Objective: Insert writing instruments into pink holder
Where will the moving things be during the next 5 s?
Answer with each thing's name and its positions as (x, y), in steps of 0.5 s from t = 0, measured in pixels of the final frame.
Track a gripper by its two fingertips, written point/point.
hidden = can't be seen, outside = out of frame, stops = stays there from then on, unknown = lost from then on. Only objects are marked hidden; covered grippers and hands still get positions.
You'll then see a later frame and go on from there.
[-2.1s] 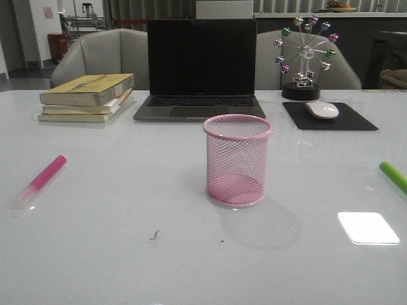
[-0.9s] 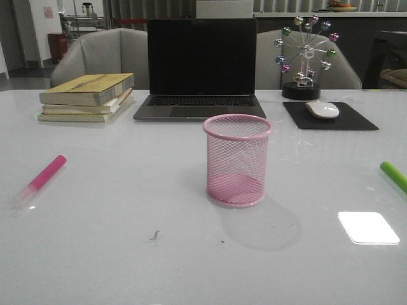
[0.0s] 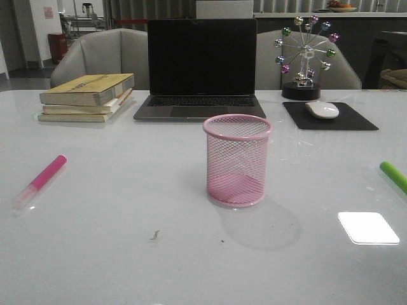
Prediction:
green highlighter pen: (401, 181) (401, 181) (401, 181) (401, 182) (402, 182) (403, 182) (398, 158) (369, 63) (299, 35) (243, 85) (235, 140)
robot's right gripper: outside outside outside (382, 171)/outside (384, 174)/outside (382, 179)/outside (382, 161)/(402, 161) (359, 8)/(382, 7) outside (226, 46)/(244, 44) (219, 109)/(238, 105)

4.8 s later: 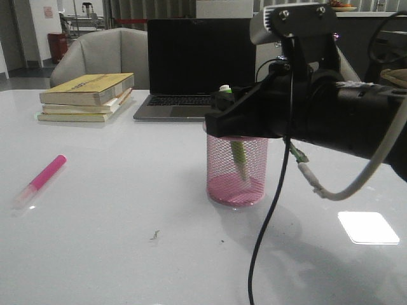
green highlighter pen: (236, 136) (234, 147) stops
pink highlighter pen: (41, 180) (41, 180) (41, 180) (41, 180) (41, 180) (41, 180) (41, 180) (30, 181) (32, 169) (73, 76) (189, 3)
robot's left gripper: outside outside outside outside outside (20, 149)/(56, 151) (42, 164)/(74, 166) (52, 164)/(65, 165) (59, 156)/(70, 156) (101, 38)/(114, 39) outside
robot's right gripper: (220, 103)/(237, 99) (220, 72)/(249, 67) (334, 27)/(371, 24) outside outside stops

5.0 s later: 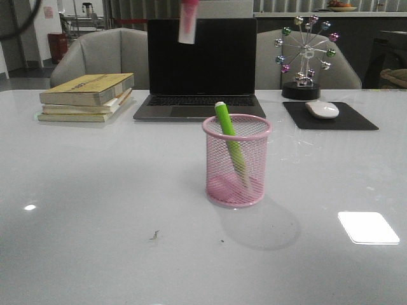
pink highlighter pen: (190, 3) (237, 60) (233, 95) (227, 129) (230, 137) (234, 145) stops
robot's left gripper: outside (250, 15)/(266, 17) (251, 63)/(267, 66) (234, 98)/(250, 101) (231, 90)/(258, 96) (215, 38)/(244, 41) outside outside outside outside outside

